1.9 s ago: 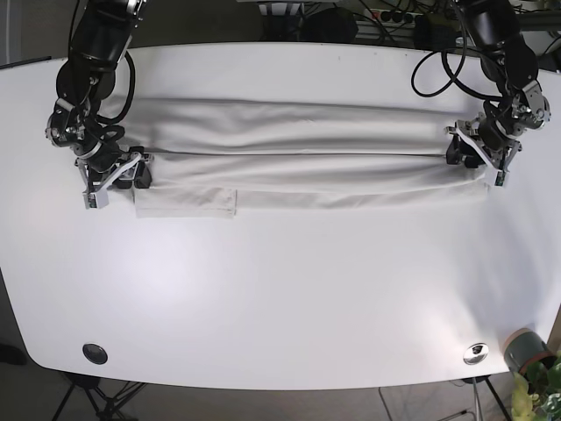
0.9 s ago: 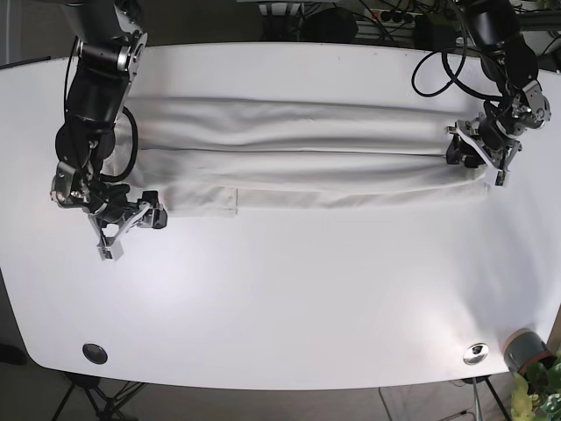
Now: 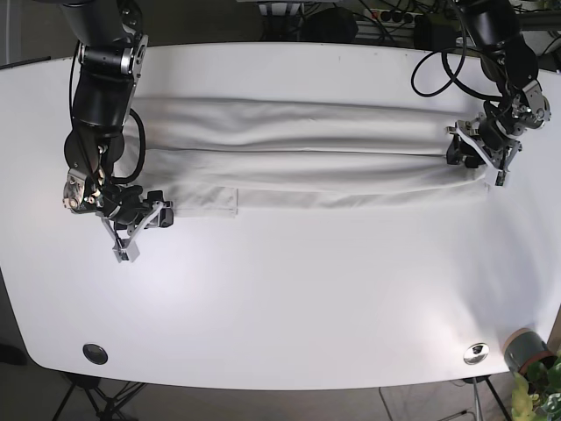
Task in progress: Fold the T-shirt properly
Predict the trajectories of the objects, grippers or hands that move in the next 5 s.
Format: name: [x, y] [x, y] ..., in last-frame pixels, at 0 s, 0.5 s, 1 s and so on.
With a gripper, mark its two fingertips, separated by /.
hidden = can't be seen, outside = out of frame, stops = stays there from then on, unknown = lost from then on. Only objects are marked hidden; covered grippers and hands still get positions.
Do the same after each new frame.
robot's right gripper: [170, 221]/[155, 221] [167, 222]/[165, 223] [159, 221]/[157, 221] [145, 208]/[143, 208] [160, 219]/[134, 221] [158, 223]/[136, 221] [174, 223]/[152, 222] [166, 217]/[164, 217] [162, 225]/[160, 225] [150, 211]/[148, 212] [160, 218]/[132, 218]

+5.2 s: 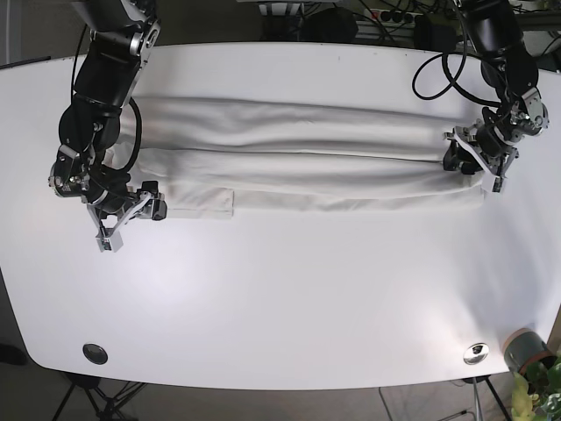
robot's right gripper: [161, 215]/[135, 214] [163, 210]/[137, 209] [170, 209]/[145, 208] [161, 207]/[158, 207] [161, 211]/[159, 211] [156, 227]/[125, 223] [158, 224]/[129, 218] [168, 223]/[139, 217] [163, 216]/[149, 214] [160, 212]/[159, 211] [156, 212]/[154, 212]

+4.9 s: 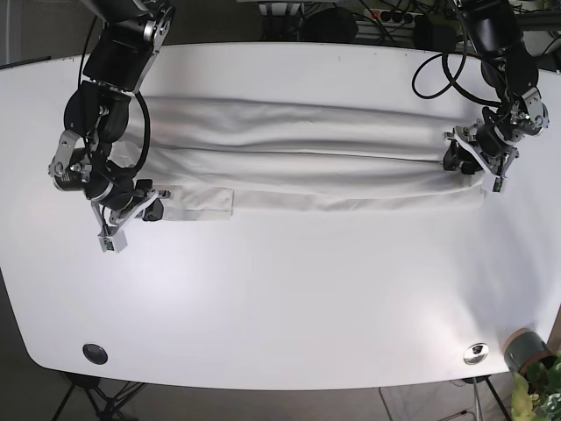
white T-shirt: [288, 158] [287, 157] [287, 156] [287, 156] [287, 155] [287, 156] [287, 160] [284, 173] stops
robot's left gripper: [462, 159]/[447, 156] [462, 159]/[447, 156] [462, 159]/[447, 156] [462, 159]/[447, 156] [468, 171]/[452, 166] [482, 168]/[465, 163] [482, 162]/[466, 158] [490, 165]/[474, 161] [504, 171]/[475, 168] [497, 176]/[471, 174] [505, 153]/[481, 157]
robot's right gripper: [158, 215]/[157, 215] [139, 186]/[138, 185] [135, 172]/[131, 172] [120, 174]/[101, 169] [160, 190]/[136, 192] [176, 169]/[154, 170] [177, 174]/[158, 175] [170, 190]/[151, 192] stops

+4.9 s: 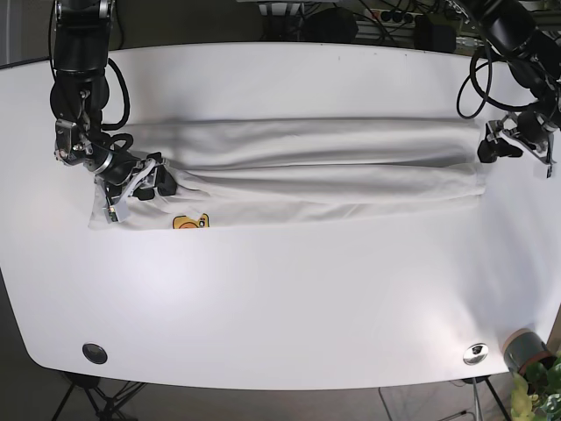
white T-shirt: [283, 171] [283, 171] [283, 171] [283, 171] [283, 171] [283, 171] [280, 172] [277, 174] [252, 174] [236, 174] [230, 174]
robot's left gripper: [508, 155]/[484, 159] [496, 161]/[474, 164] [488, 155]/[468, 161] [474, 166]/[454, 170] [471, 170]/[450, 174] [458, 174]/[455, 175] [455, 176]/[454, 176] [439, 198]/[437, 197] [377, 195]/[374, 195] [319, 203]/[316, 202] [283, 192]/[281, 190]

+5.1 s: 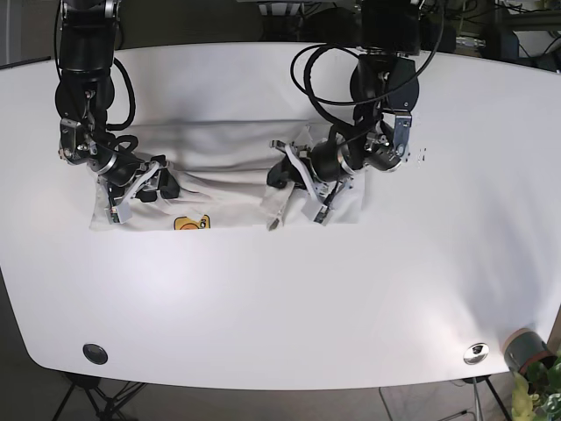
white T-shirt: [229, 174] [229, 174] [229, 173] [232, 172] [241, 169] [239, 169] stops
robot's left gripper: [278, 189]/[275, 188] [269, 190]/[252, 182] [242, 199]/[214, 182] [298, 224]/[267, 210] [365, 225]/[335, 211] [363, 228]/[336, 218] [368, 231]/[341, 224] [368, 231]/[342, 224] [379, 227]/[353, 220] [380, 232]/[353, 223] [371, 242]/[343, 227]
robot's right gripper: [174, 190]/[155, 191] [174, 190]/[155, 191] [175, 190]/[155, 192] [176, 192]/[156, 193] [185, 207]/[168, 206] [216, 212]/[199, 215] [254, 191]/[237, 199] [292, 192]/[273, 202] [284, 187]/[266, 198] [269, 203]/[249, 214] [184, 247]/[164, 250]

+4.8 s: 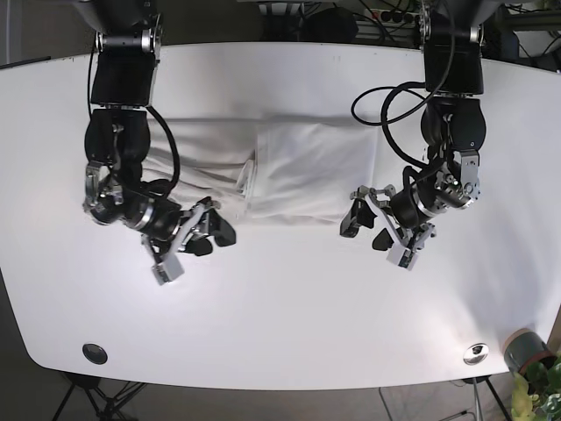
white T-shirt: [236, 172] [236, 172] [236, 172] [236, 172] [236, 172] [236, 172] [237, 172] [237, 172] [234, 177] [230, 183] [227, 187]
robot's left gripper: [376, 246]/[348, 234] [360, 230]/[333, 215] [338, 204]/[338, 203] [343, 186]/[342, 186] [345, 179]/[344, 179] [345, 178]/[344, 178] [345, 178]/[344, 178] [345, 178]/[344, 178] [345, 177]/[345, 177] [335, 183]/[335, 183] [310, 181]/[309, 181]
robot's right gripper: [230, 240]/[210, 247] [131, 244]/[113, 243] [90, 221]/[69, 211] [95, 200]/[76, 189] [120, 188]/[101, 179] [135, 185]/[114, 179] [140, 185]/[120, 178] [152, 186]/[134, 182] [145, 180]/[142, 180] [132, 197]/[128, 197] [154, 209]/[149, 210]

